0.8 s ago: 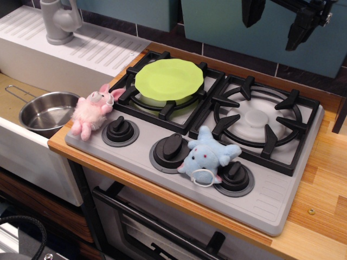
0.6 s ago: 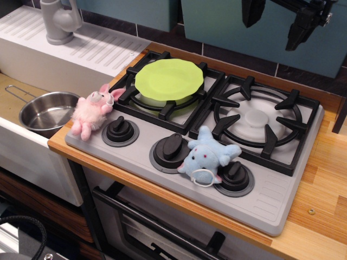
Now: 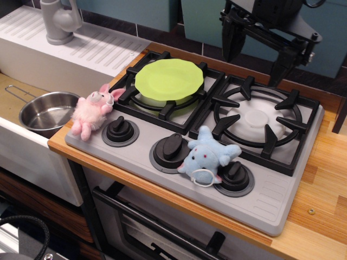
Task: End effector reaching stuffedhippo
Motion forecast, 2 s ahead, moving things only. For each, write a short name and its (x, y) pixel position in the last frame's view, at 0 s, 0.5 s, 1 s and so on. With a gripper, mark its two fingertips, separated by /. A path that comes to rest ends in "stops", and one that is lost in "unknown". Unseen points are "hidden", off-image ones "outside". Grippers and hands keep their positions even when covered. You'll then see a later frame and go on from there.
black robot gripper: (228, 61)/(272, 87) (212, 93)/(255, 123) (193, 124)/(232, 155) (188, 135)/(224, 166) (186, 148)/(220, 177)

